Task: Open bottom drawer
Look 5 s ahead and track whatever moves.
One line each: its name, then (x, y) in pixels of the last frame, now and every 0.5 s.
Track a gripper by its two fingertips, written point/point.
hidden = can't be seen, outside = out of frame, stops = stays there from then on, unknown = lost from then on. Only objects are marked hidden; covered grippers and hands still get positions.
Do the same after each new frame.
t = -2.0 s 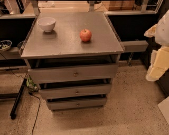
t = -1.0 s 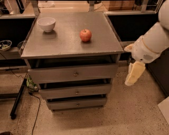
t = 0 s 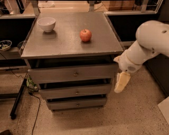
robot gripper: (117, 91)/(114, 60) (113, 103)/(112, 72) (111, 108)/(110, 77) (107, 114)/(106, 84) (102, 120)/(102, 93) (101, 122)/(101, 95) (99, 123)/(100, 99) (96, 117)/(99, 97) (96, 117)/(99, 97) (95, 116)/(99, 97) (95, 115)/(100, 96)

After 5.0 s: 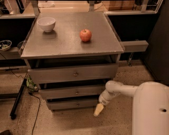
robot gripper: (95, 115)/(100, 96) (95, 116)/(100, 98) (95, 117)/(100, 100) (95, 117)/(100, 100) (95, 117)/(100, 101) (91, 114)/(96, 99) (90, 114)/(95, 98) (89, 115)/(95, 99) (88, 115)/(95, 99) (87, 112)/(94, 98) (86, 111)/(93, 97)

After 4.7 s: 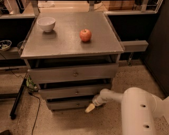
robot gripper: (86, 112)/(93, 97) (86, 111)/(93, 97) (86, 111)/(93, 97) (86, 112)/(93, 97) (86, 113)/(93, 98) (86, 113)/(93, 98) (88, 115)/(94, 100) (91, 119)/(97, 103) (91, 120)/(97, 104) (90, 119)/(96, 103) (88, 118)/(95, 102)

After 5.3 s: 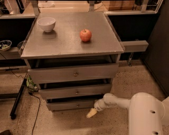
robot gripper: (87, 117)/(95, 101) (85, 112)/(93, 98) (85, 109)/(92, 97) (85, 107)/(90, 98) (86, 105)/(88, 99) (86, 104)/(88, 100) (84, 108)/(90, 97) (84, 110)/(91, 96) (84, 110)/(91, 96) (85, 109)/(90, 98) (86, 107)/(89, 100)

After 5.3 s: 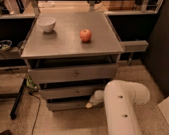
robot gripper: (86, 107)/(88, 102) (88, 104)/(88, 102) (89, 103)/(89, 102) (89, 105)/(89, 104) (90, 109)/(90, 107) (90, 109)/(90, 107) (89, 110)/(91, 106) (87, 115)/(92, 103) (86, 116)/(92, 102) (85, 114)/(91, 101) (85, 114)/(90, 101)

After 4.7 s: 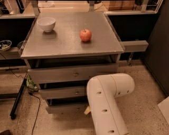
robot gripper: (85, 114)/(91, 100) (84, 115)/(90, 101) (84, 116)/(90, 102) (84, 115)/(89, 103) (86, 110)/(88, 106) (87, 109)/(88, 107) stops

